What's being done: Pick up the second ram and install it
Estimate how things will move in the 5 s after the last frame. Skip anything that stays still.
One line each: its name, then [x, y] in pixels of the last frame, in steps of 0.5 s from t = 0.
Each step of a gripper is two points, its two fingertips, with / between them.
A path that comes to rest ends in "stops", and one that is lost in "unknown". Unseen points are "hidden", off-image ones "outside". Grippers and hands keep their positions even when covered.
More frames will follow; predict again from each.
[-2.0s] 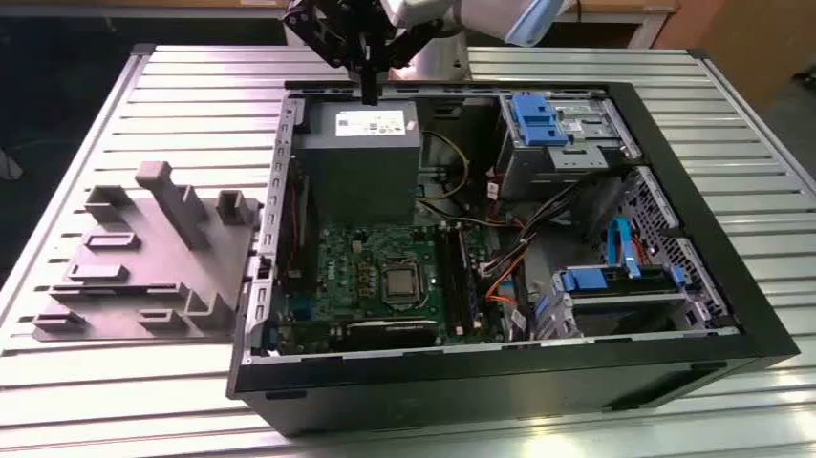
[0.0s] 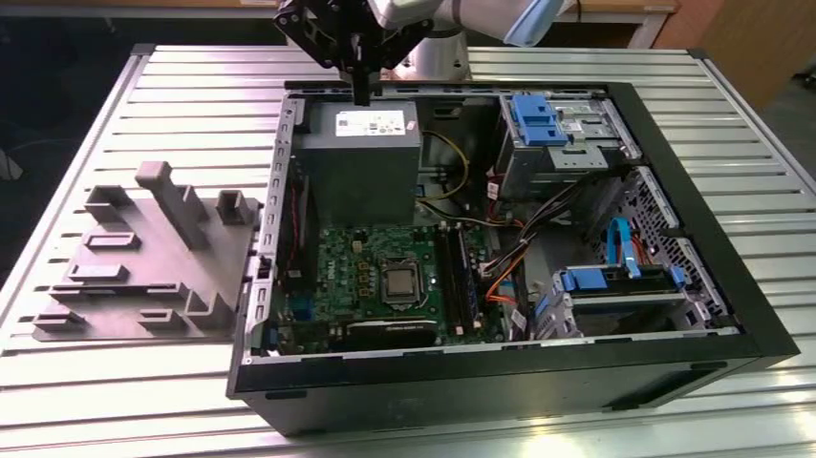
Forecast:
gripper: [365, 113]/[364, 113] [357, 114]/[357, 114] [347, 116]/[347, 116] [336, 117]/[336, 117] [324, 119]/[324, 119] [310, 120]/[310, 120] [296, 122]/[295, 122] [281, 123]/[281, 123] [268, 124]/[268, 124] [253, 126]/[253, 126] [236, 127]/[235, 127]

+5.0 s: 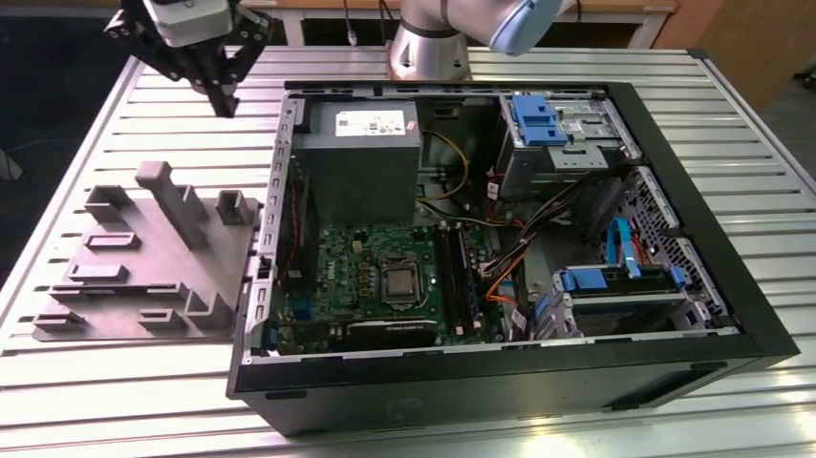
gripper: [236, 127]/[235, 127] [219, 128]/[219, 128] [203, 130]/[203, 130] [185, 131]/[185, 131] [168, 133]/[168, 133] [152, 137]/[152, 137] [140, 145]/[140, 145] [130, 153]/[129, 153] [121, 160]/[121, 160] [113, 167]/[113, 167] [105, 175]/[105, 175]

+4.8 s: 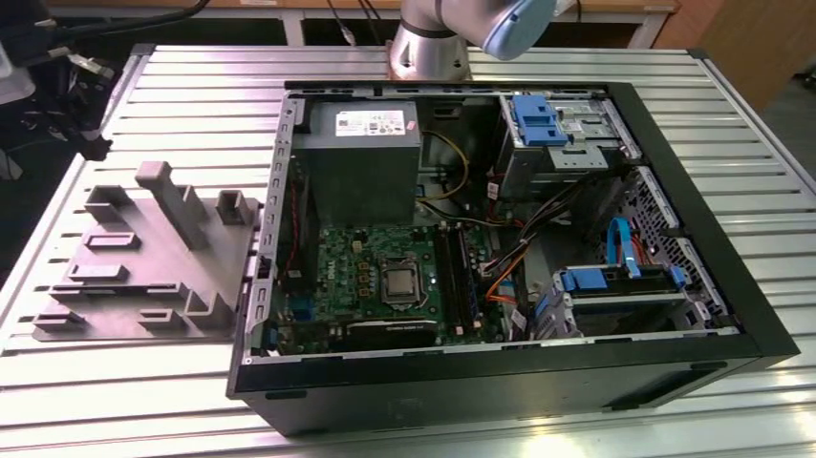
gripper: [108, 172]/[108, 172] [101, 181]/[101, 181] [94, 192]/[94, 192] [89, 203]/[89, 203] [85, 213]/[84, 213] [81, 225]/[81, 225] [80, 237]/[80, 237] [82, 245]/[82, 245] stops

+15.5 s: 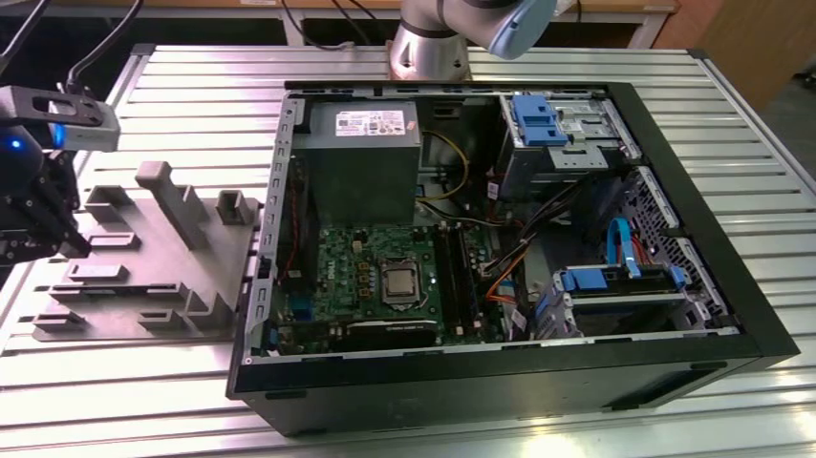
gripper: [89, 268]/[89, 268] [93, 271]/[93, 271] [98, 275]/[98, 275] [98, 275]/[98, 275] [95, 276]/[94, 277] [95, 281]/[95, 281] [99, 285]/[99, 285] [101, 287]/[101, 287] stops

